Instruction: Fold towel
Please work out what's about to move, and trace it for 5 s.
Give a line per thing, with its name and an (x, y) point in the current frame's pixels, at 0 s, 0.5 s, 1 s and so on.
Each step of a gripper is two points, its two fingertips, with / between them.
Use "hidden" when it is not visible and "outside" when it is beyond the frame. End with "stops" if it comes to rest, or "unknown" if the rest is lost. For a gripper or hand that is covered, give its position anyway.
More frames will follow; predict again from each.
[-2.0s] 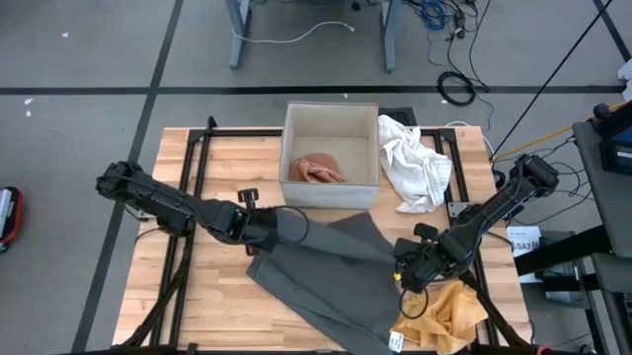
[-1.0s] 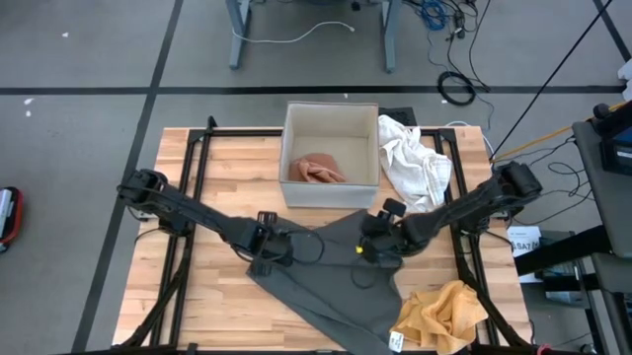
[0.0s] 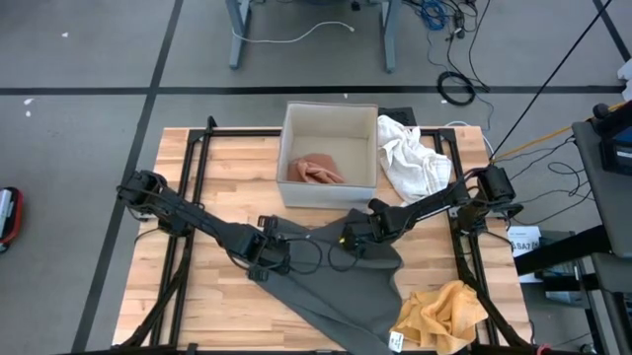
robot's left gripper: (273, 247)/(273, 247) (274, 239)/(274, 239) (276, 198)/(276, 198) (275, 188)/(275, 188) (276, 209)/(275, 214) (276, 213)/(274, 224) (288, 231)/(286, 243) (292, 216)/(291, 228) (299, 220)/(296, 230) stops
robot's right gripper: (359, 229)/(360, 228) (361, 232)/(361, 232) (379, 208)/(379, 208) (387, 226)/(387, 226) (390, 259)/(390, 259) (386, 282)/(385, 280) (388, 294)/(386, 282) (380, 293)/(379, 281) stops

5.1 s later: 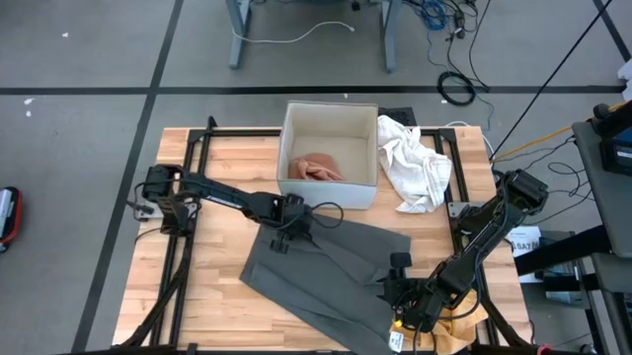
robot's left gripper: (297, 224)/(295, 230) (295, 216)/(294, 219) (289, 216)/(289, 216) (282, 223)/(280, 229) (276, 243)/(275, 250) (267, 262)/(266, 269) (269, 277)/(268, 284) (266, 280)/(265, 288) stops
robot's right gripper: (378, 294)/(377, 282) (378, 295)/(377, 282) (377, 294)/(376, 281) (340, 271)/(342, 259) (317, 239)/(320, 228) (305, 237)/(308, 227) (298, 228)/(302, 218) (301, 229)/(302, 226) (295, 234)/(295, 234) (297, 271)/(296, 266) (327, 291)/(324, 277)

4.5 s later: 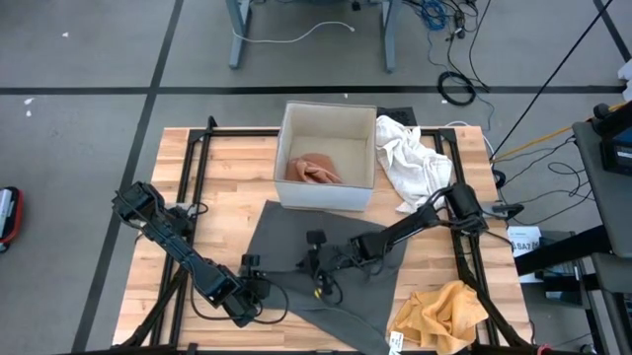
robot's right gripper: (297, 271)/(296, 266) (327, 291)/(324, 277) (362, 293)/(359, 282) (369, 287)/(366, 278) (373, 287)/(372, 287) (384, 303)/(383, 302) (392, 279)/(392, 268) (390, 264)/(390, 256) (396, 253)/(396, 247) (402, 249)/(403, 244) (372, 292)/(372, 286)

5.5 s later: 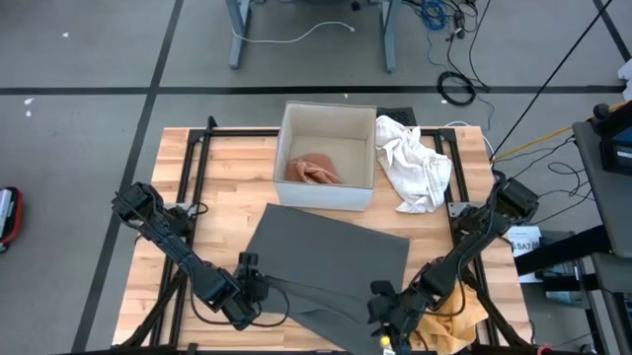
robot's left gripper: (262, 278)/(261, 286) (260, 278)/(259, 286) (249, 278)/(247, 286) (249, 285)/(248, 293) (259, 314)/(256, 322) (265, 303)/(262, 308) (262, 301)/(261, 301) (263, 292)/(263, 292) (254, 283)/(254, 283) (251, 280)/(251, 280) (260, 284)/(259, 292)
robot's right gripper: (372, 336)/(369, 325) (367, 345)/(365, 334) (373, 335)/(371, 324) (372, 322)/(371, 311) (370, 320)/(369, 309) (370, 321)/(368, 310) (370, 319)/(368, 307) (370, 330)/(369, 316) (370, 322)/(371, 309) (371, 317)/(371, 307) (371, 314)/(371, 310)

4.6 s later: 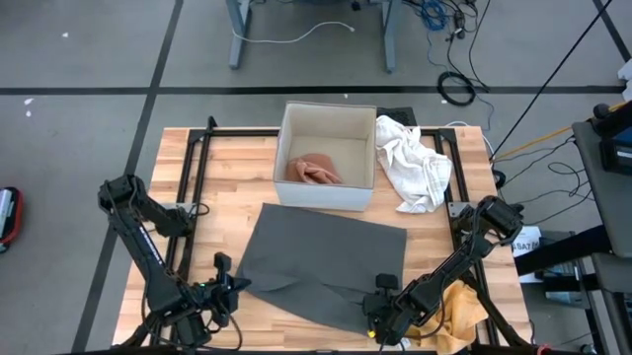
robot's left gripper: (252, 280)/(252, 280) (264, 284)/(263, 295) (275, 276)/(275, 289) (274, 263)/(275, 271) (273, 265)/(273, 265) (272, 255)/(272, 255) (266, 263)/(266, 263) (259, 243)/(259, 243) (264, 253)/(264, 253) (269, 260)/(269, 260) (267, 259)/(267, 259)
robot's right gripper: (371, 316)/(371, 308) (371, 314)/(371, 310) (371, 314)/(371, 310) (371, 314)/(371, 311) (371, 315)/(371, 312) (373, 315)/(373, 312) (378, 316)/(377, 312) (391, 279)/(391, 278) (384, 276)/(386, 268) (375, 295)/(377, 284) (379, 302)/(379, 291)

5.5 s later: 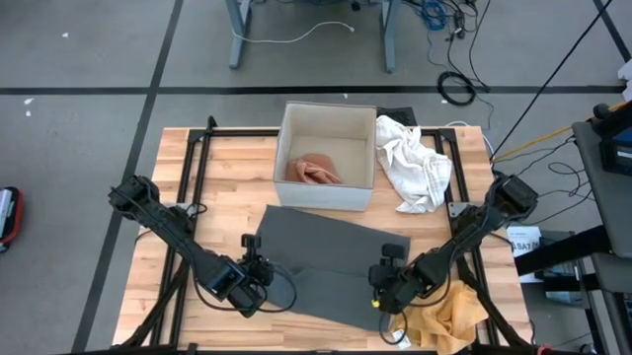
robot's left gripper: (268, 260)/(268, 260) (268, 261)/(268, 261) (268, 261)/(268, 261) (267, 260)/(267, 260) (267, 260)/(267, 260) (267, 257)/(267, 257) (273, 225)/(273, 226) (279, 221)/(279, 221) (282, 211)/(283, 219) (294, 237)/(293, 247) (298, 247)/(296, 256)
robot's right gripper: (373, 283)/(373, 272) (370, 287)/(370, 277) (371, 286)/(371, 285) (371, 292)/(371, 290) (371, 293)/(371, 288) (383, 291)/(383, 291) (402, 256)/(402, 256) (399, 246)/(399, 246) (405, 247)/(405, 240) (390, 269)/(390, 261) (386, 313)/(385, 303)

